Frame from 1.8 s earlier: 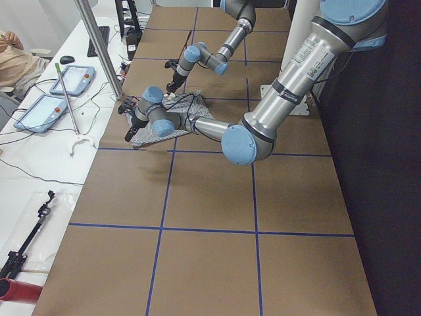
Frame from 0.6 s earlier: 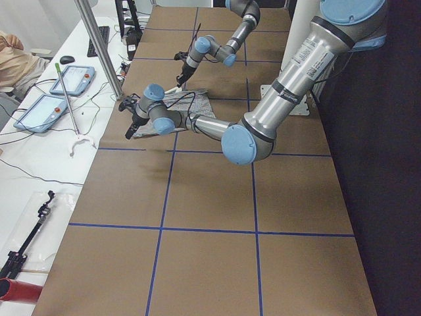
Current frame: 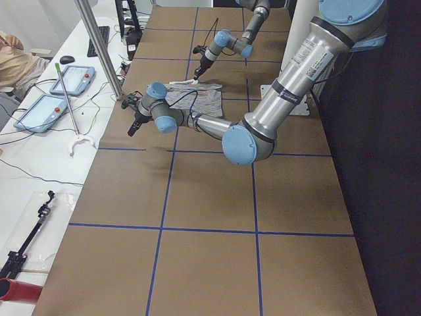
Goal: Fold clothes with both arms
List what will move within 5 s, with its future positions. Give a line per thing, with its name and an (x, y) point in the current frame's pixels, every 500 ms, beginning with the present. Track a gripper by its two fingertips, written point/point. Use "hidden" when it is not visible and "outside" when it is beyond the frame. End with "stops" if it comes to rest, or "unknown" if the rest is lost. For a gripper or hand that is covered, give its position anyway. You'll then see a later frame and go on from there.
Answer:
robot's left gripper: (131, 136)/(140, 125) (132, 134)/(141, 123) (133, 134)/(142, 123) (134, 135)/(142, 124) (134, 135)/(143, 124) (136, 135)/(145, 123) (137, 134)/(145, 123) (138, 134)/(146, 123) (139, 134)/(147, 123) (139, 133)/(147, 122) (155, 125)/(161, 112)
robot's right gripper: (195, 80)/(195, 80) (199, 79)/(201, 77) (207, 76)/(210, 68) (219, 82)/(217, 71) (220, 86)/(218, 79) (222, 88)/(221, 82) (220, 84)/(220, 84) (221, 78)/(221, 78) (227, 77)/(227, 77) (226, 78)/(225, 72) (225, 75)/(224, 68)

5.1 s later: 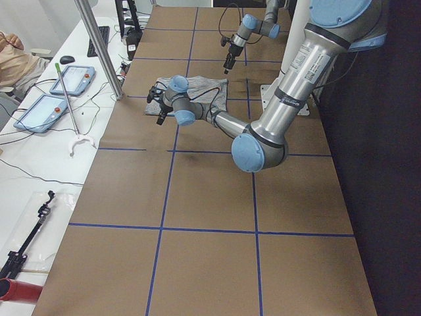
robot's left gripper: (158, 124)/(164, 110) (198, 113)/(198, 98) (213, 113)/(212, 107) (218, 115)/(216, 108) (221, 118)/(219, 110) (225, 115)/(223, 109) (226, 113)/(225, 109) (226, 114)/(224, 107) (224, 114)/(223, 108) (223, 111)/(223, 111) (223, 111)/(223, 110)
robot's right gripper: (225, 74)/(225, 68) (221, 67)/(224, 65) (218, 65)/(222, 64) (218, 65)/(222, 64) (217, 65)/(222, 64) (217, 65)/(222, 64) (217, 65)/(222, 64) (217, 65)/(222, 64) (217, 65)/(222, 64) (217, 65)/(222, 64) (215, 73)/(220, 72)

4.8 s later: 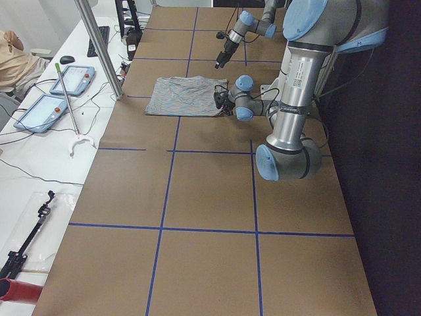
striped shirt: (187, 97) (187, 97) (187, 97) (187, 97) (187, 97) (187, 97) (187, 97) (187, 97) (189, 96) (196, 95) (209, 97)
robot's left gripper: (223, 111)/(223, 111) (223, 110)/(223, 109) (223, 109)/(223, 109) (223, 109)/(223, 109) (223, 109)/(223, 109) (223, 109)/(223, 109) (223, 109)/(223, 109) (223, 109)/(223, 108) (223, 107)/(223, 107) (232, 87)/(232, 87) (236, 81)/(235, 81)
robot's right gripper: (216, 68)/(221, 67) (215, 80)/(221, 77) (216, 85)/(221, 81) (216, 86)/(222, 81) (216, 87)/(222, 82) (216, 88)/(221, 84) (218, 88)/(221, 85) (218, 88)/(221, 86) (219, 86)/(220, 86) (225, 71)/(225, 70) (230, 64)/(231, 64)

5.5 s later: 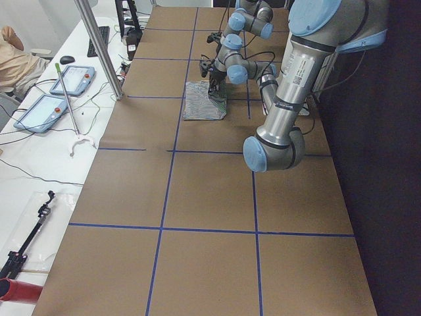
robot's left gripper: (211, 92)/(211, 91) (194, 100)/(194, 100) (191, 106)/(191, 106) (190, 110)/(190, 107) (180, 111)/(183, 100) (176, 114)/(180, 102) (176, 114)/(180, 101) (176, 114)/(180, 101) (176, 114)/(180, 102) (189, 115)/(192, 103) (197, 117)/(198, 106)
robot's right gripper: (215, 71)/(215, 71) (197, 81)/(198, 80) (194, 84)/(194, 84) (193, 86)/(193, 85) (189, 87)/(193, 81) (197, 93)/(200, 84) (200, 95)/(201, 85) (186, 92)/(188, 81) (168, 76)/(170, 65) (164, 69)/(167, 59) (165, 69)/(168, 59)

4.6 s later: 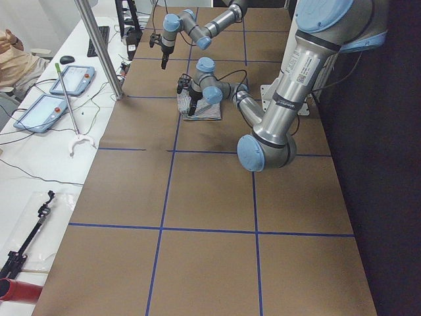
robot's left gripper: (194, 116)/(196, 104) (195, 119)/(196, 108) (174, 125)/(176, 115) (152, 125)/(158, 115) (151, 125)/(158, 114) (151, 125)/(158, 114) (151, 125)/(158, 114) (151, 125)/(158, 114) (152, 125)/(159, 113) (156, 125)/(163, 113) (143, 143)/(156, 131)
robot's right gripper: (165, 69)/(167, 59) (165, 69)/(168, 59) (166, 69)/(168, 59) (174, 73)/(176, 64) (196, 81)/(198, 72) (207, 84)/(209, 75) (210, 88)/(211, 79) (210, 90)/(210, 81) (206, 87)/(207, 78) (198, 65)/(199, 57) (193, 32)/(192, 25)

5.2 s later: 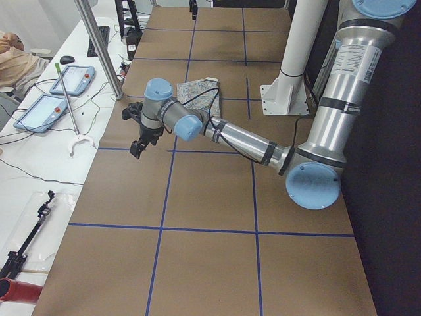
robot's left gripper: (138, 158)/(153, 146) (157, 211)/(170, 192) (176, 243)/(183, 219) (179, 233)/(185, 209) stops
robot's right gripper: (194, 21)/(192, 13) (207, 9)/(205, 3) (214, 5)/outside stops

